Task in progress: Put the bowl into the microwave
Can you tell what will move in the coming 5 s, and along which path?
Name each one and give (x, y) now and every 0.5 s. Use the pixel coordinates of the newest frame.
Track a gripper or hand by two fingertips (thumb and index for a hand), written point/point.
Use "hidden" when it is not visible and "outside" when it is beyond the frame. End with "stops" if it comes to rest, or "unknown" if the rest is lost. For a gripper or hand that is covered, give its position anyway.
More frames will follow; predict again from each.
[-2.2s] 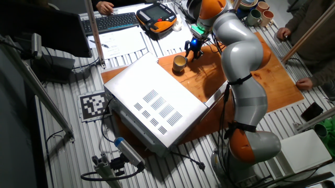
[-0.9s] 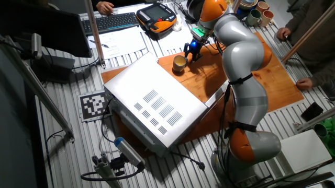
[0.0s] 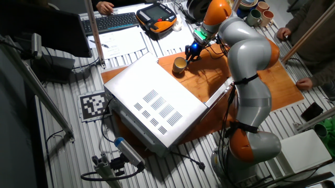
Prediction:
gray mug with yellow interior: (180, 65) (180, 65) (180, 67) (177, 70) (176, 71) (176, 71) (176, 72) (176, 72) (176, 78) (175, 81) hidden
gripper: (185, 61)/(187, 63) (185, 61)/(186, 62) (185, 61)/(187, 63) (182, 65)/(184, 67) (181, 65)/(183, 67) (180, 65)/(182, 66) (180, 65)/(182, 66) (180, 65)/(182, 66) (180, 71)/(182, 72) (178, 78)/(180, 79) (174, 82)/(176, 83)

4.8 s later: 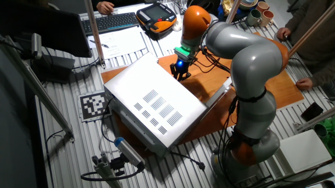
upper right human hand: (285, 38)/(280, 39) (285, 38)/(280, 39) (285, 38)/(280, 39) (285, 38)/(280, 39) (285, 38)/(280, 39) (284, 38)/(280, 39) (284, 38)/(280, 39) (284, 38)/(280, 40) (279, 27)/(275, 25) (239, 27)/(232, 23) outside
lower right human hand: (299, 81)/(296, 85) (299, 81)/(296, 85) (299, 81)/(296, 85) (299, 81)/(296, 85) (299, 81)/(296, 85) (288, 61)/(284, 64) (279, 46)/(274, 49) (276, 52)/(271, 56) (285, 67)/(281, 70) (289, 76)/(285, 79) (288, 77)/(285, 81)
gripper: (175, 81)/(177, 82) (173, 84)/(175, 86) (172, 86)/(174, 88) (170, 87)/(172, 88) stops

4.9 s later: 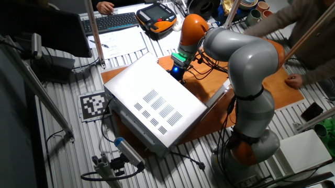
upper right human hand: outside outside (273, 40)/(268, 38) (280, 37)/(275, 38) stops
lower right human hand: (288, 77)/(285, 81) (288, 78)/(284, 81) (289, 77)/(285, 80) (290, 76)/(286, 80) (290, 76)/(287, 80) (290, 76)/(287, 80) (290, 76)/(287, 80) (289, 73)/(286, 76) (286, 54)/(281, 57) (280, 43)/(276, 47) (282, 40)/(277, 44)

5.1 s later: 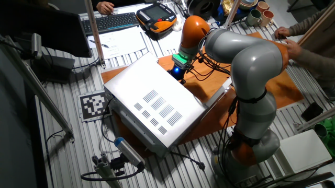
lower right human hand: (285, 40)/(279, 44) (282, 52)/(276, 55) (251, 23)/(240, 27) (256, 32)/(246, 34) (268, 43)/(260, 46) (278, 63)/(274, 66) (284, 77)/(281, 81) (284, 77)/(281, 81) (284, 78)/(281, 82) (284, 78)/(281, 82) outside
gripper: (171, 87)/(171, 87) (170, 88)/(170, 88) (169, 89)/(169, 89) (169, 89)/(169, 89) (169, 89)/(169, 89) (169, 88)/(169, 88) (171, 82)/(171, 82) (178, 70)/(178, 70) (188, 65)/(188, 65) (198, 63)/(198, 63) (200, 62)/(200, 62)

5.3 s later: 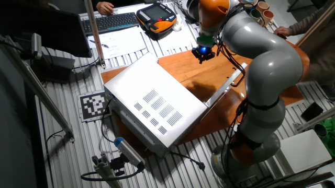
silver microwave door: (223, 91) (212, 87) (212, 87) (221, 89) (216, 88) (202, 86) (189, 84) (183, 84) stops
gripper: (200, 62)/(200, 62) (200, 62)/(200, 62) (206, 62)/(206, 62) (213, 56)/(213, 56) (216, 55)/(216, 55) (210, 55)/(210, 55) (201, 62)/(201, 62) (196, 64)/(196, 64) (196, 65)/(196, 65) (196, 64)/(196, 64) (188, 67)/(188, 67)

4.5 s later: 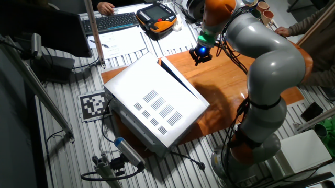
gripper: (196, 64)/(196, 64) (188, 67)/(188, 67) (183, 70)/(183, 70) (181, 73)/(181, 73) (181, 76)/(181, 76) (181, 78)/(181, 78) (180, 79)/(180, 79) (184, 71)/(184, 71) (194, 66)/(194, 66) (198, 69)/(198, 69) (201, 70)/(201, 70)

